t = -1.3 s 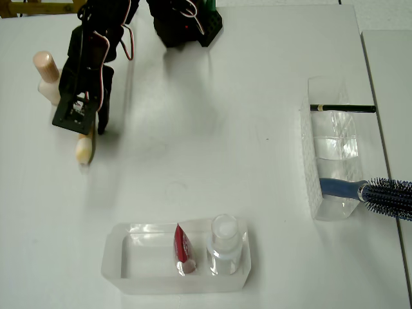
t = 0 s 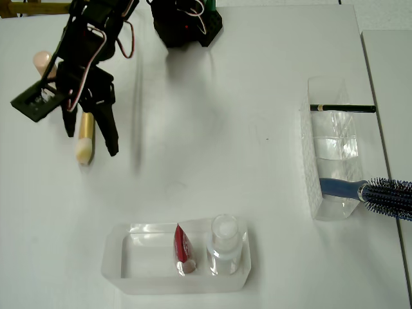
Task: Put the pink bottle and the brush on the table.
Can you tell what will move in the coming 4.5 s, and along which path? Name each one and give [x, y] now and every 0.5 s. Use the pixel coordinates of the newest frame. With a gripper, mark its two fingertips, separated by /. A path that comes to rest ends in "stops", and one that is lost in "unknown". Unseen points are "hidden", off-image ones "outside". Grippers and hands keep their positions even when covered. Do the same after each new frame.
gripper: [67, 135]/[100, 162] [102, 150]/[115, 162] [158, 129]/[158, 129] [175, 115]/[175, 115] [179, 112]/[179, 112] stops

